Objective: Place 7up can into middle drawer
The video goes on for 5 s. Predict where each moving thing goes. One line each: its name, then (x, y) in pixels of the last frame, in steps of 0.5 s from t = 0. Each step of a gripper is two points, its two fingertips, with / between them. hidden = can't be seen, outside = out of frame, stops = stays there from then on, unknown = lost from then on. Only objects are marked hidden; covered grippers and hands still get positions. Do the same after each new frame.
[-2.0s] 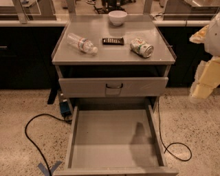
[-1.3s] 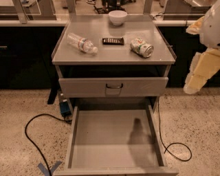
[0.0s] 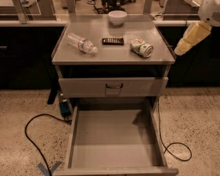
robot gripper with yellow fingers: (177, 53)/(190, 1) (172, 50)/(184, 4) (167, 48)/(178, 7) (162, 46)/(172, 10) (156, 46)/(167, 12) (150, 49)/(162, 16) (146, 51)/(157, 22) (143, 54)/(154, 27) (141, 57)/(151, 32) (138, 59)/(148, 35) (135, 61)/(145, 37)

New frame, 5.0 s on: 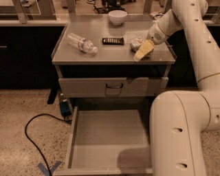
7up can: (142, 47) (142, 47) (142, 47) (141, 48) (139, 49) (137, 46) (132, 39) (132, 43) (138, 54) (140, 68) (134, 76)
robot gripper with yellow fingers: (135, 61)/(145, 37) (134, 61)/(144, 37) (134, 62)/(143, 39) (134, 63)/(142, 41) (133, 62)/(140, 43) (133, 58)/(138, 41) (132, 50)/(136, 33) (132, 55)/(136, 36) (140, 66)/(143, 47) (142, 79)/(145, 61) (136, 87)/(139, 69)

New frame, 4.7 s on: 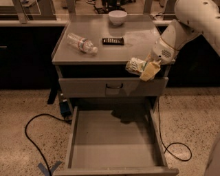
7up can: (140, 68) (131, 80) (127, 87) (126, 91) (125, 96) (129, 106) (132, 119) (133, 122) (130, 125) (126, 129) (124, 131)
robot gripper with yellow fingers: (142, 79)/(145, 61) (133, 90)/(135, 73) (130, 97)/(131, 80) (128, 101)/(130, 85) (127, 106)/(128, 89) (132, 116)/(131, 98) (135, 128)/(133, 112) (136, 131)/(134, 115) (132, 135)/(131, 119) (128, 138)/(127, 123) (125, 140)/(125, 126)

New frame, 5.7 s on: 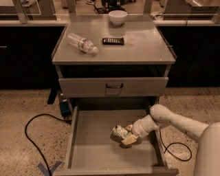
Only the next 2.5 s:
7up can: (123, 134) (120, 134) (118, 135) (117, 138) (117, 138) (117, 140)
robot gripper with yellow fingers: (123, 143)/(124, 129) (120, 142)/(122, 129) (118, 144)/(120, 131) (117, 146)/(119, 133) (117, 146)/(119, 133) (117, 150)/(119, 135)

